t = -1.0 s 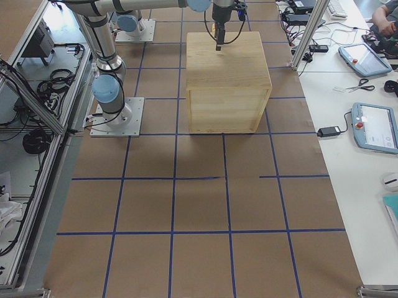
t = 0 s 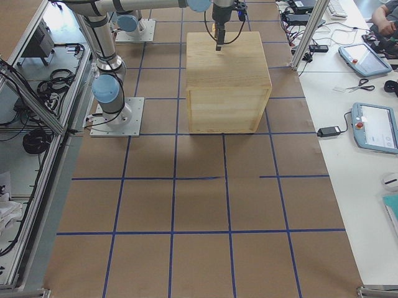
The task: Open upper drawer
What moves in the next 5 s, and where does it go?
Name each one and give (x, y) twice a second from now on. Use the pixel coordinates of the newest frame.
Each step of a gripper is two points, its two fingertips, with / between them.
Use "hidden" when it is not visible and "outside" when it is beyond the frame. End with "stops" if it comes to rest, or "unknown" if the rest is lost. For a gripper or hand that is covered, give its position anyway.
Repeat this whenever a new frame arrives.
right gripper: (215, 22)/(225, 22) (215, 22)/(225, 22) (215, 22)/(225, 22) (216, 27)/(225, 27) (216, 32)/(226, 32) (216, 35)/(226, 35) stops

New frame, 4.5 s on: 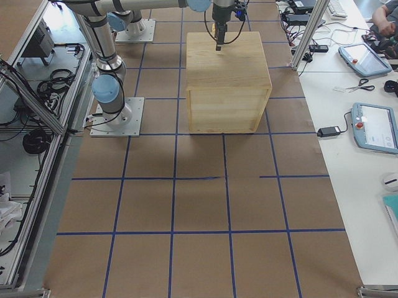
wooden upper drawer: hidden hidden hidden (224, 51) (223, 46) (223, 42) (222, 39) (222, 36) stops
right gripper: (217, 39)/(227, 39) (217, 36)/(227, 36) (217, 33)/(226, 33) (216, 30)/(226, 30) (216, 26)/(225, 26) (216, 22)/(225, 22) (215, 19)/(225, 19) (215, 16)/(224, 16) stops

